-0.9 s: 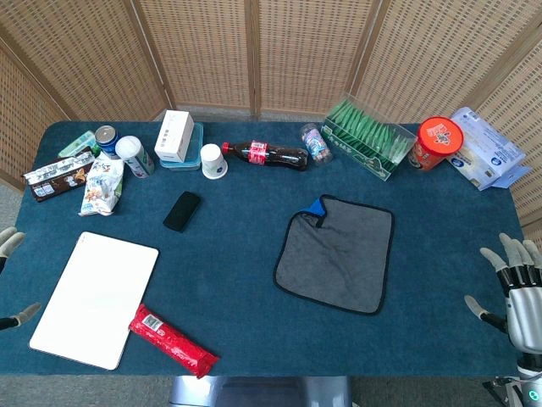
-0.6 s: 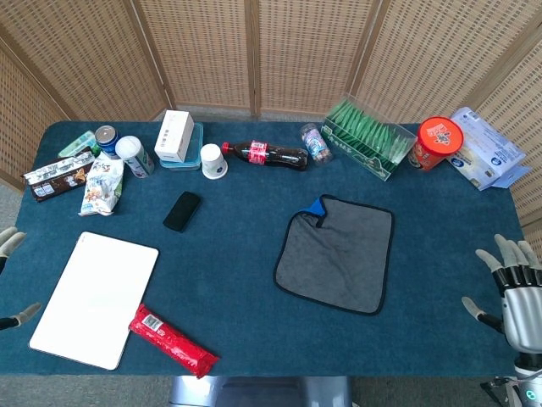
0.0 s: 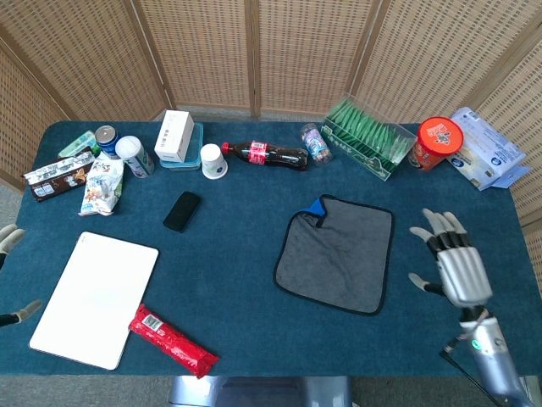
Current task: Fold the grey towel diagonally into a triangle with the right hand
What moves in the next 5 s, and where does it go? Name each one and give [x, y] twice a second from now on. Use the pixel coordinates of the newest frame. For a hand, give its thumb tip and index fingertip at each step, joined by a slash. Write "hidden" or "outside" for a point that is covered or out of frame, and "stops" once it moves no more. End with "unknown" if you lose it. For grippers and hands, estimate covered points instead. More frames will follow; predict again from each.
left robot hand: [41, 301]/[24, 231] [36, 293]/[16, 223] [33, 289]/[8, 220] [28, 286]/[0, 218] [26, 285]/[0, 216] [23, 283]/[0, 215] [22, 284]/[0, 216] [25, 285]/[1, 217] [30, 287]/[6, 219] [34, 287]/[12, 220] [37, 288]/[17, 220]
right robot hand: [410, 275]/[411, 229] [360, 248]/[355, 204] [327, 229]/[322, 192] [310, 223]/[306, 190] [305, 222]/[303, 194] [304, 219]/[303, 202] [302, 216]/[303, 209] [304, 222]/[305, 215] [308, 239]/[309, 233] [312, 256]/[313, 249] [330, 268]/[330, 260]

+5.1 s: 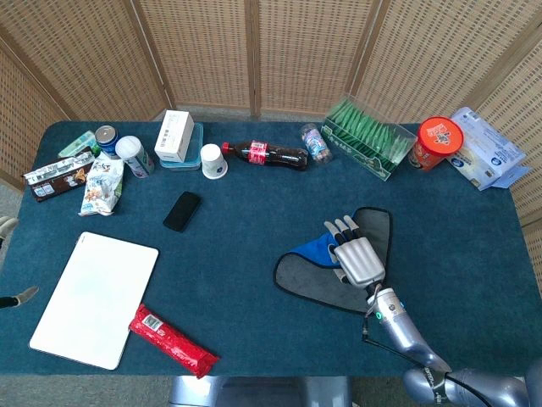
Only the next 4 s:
grey and blue towel: [342, 264] [344, 266] [345, 268] [346, 269] [348, 271] stops
left robot hand: [38, 288]/[18, 220] [42, 289]/[23, 221] [44, 289]/[26, 221] [46, 288]/[29, 222] [47, 289]/[31, 222] stops
right robot hand: [335, 270]/[335, 262] [341, 284]/[341, 277] [346, 291]/[346, 284] [347, 297]/[348, 290] [357, 303]/[356, 297] [367, 310]/[365, 303] [371, 316]/[351, 288] [363, 322]/[342, 272] [372, 293]/[371, 236]

